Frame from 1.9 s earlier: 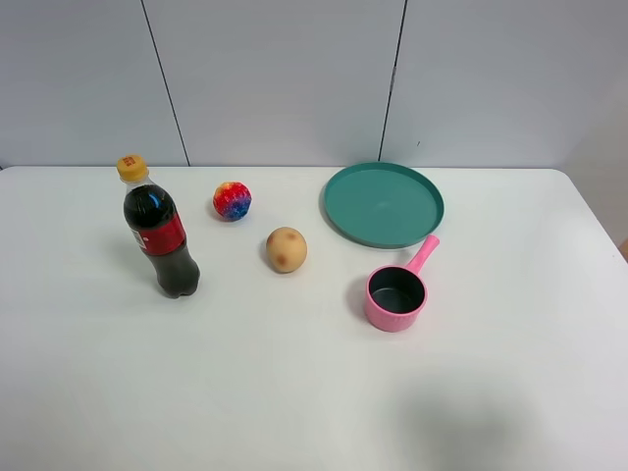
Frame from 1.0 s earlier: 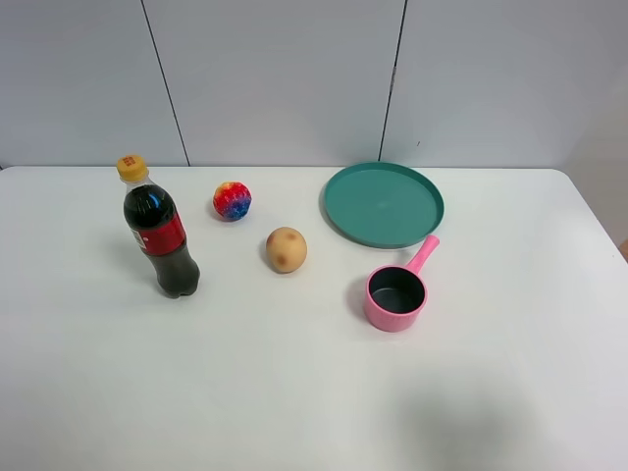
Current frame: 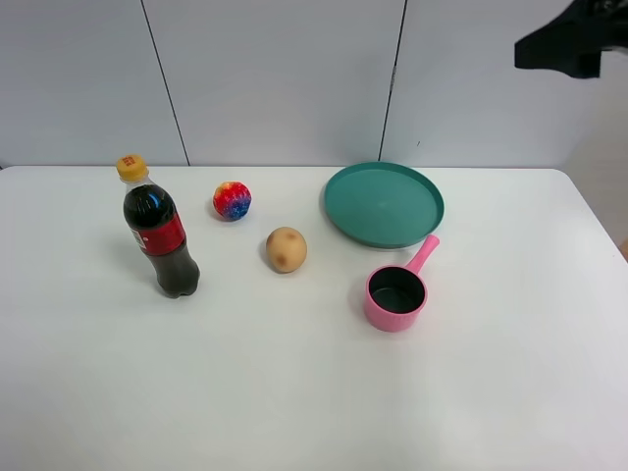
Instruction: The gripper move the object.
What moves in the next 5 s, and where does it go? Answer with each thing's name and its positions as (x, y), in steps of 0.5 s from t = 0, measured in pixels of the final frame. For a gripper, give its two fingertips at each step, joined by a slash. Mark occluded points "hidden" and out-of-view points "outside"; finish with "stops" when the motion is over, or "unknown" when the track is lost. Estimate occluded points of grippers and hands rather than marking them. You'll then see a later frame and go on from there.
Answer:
red and blue speckled ball: (232, 200) (232, 200) (232, 200) (232, 200) (232, 200) (232, 200) (232, 200) (231, 198) (230, 191) (230, 184) (255, 147)
black robot gripper: (587, 75)/(618, 47) (433, 114)/(455, 87) (279, 153)/(291, 128) (236, 182)/(245, 157) (232, 195)/(240, 171) (227, 202)/(236, 178) (223, 211)/(234, 185) (222, 215)/(232, 187) (222, 210)/(231, 182) (222, 204)/(230, 177) (244, 158)/(255, 135)

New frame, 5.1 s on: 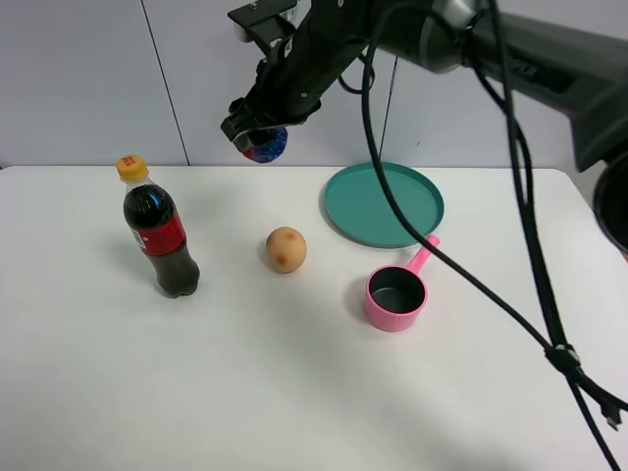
red and blue speckled ball: (262, 138) (331, 166) (398, 255) (417, 275) (403, 272) (400, 284) (397, 293) (395, 295) (391, 296) stops
black robot gripper: (250, 146)/(262, 125) (313, 170)/(335, 145) (377, 265)/(404, 240) (398, 289)/(418, 262) (388, 294)/(400, 264) (387, 305)/(397, 275) (387, 312)/(394, 284) (384, 309)/(394, 279) (386, 303)/(394, 273) (450, 247)/(462, 218) (554, 160)/(576, 132)

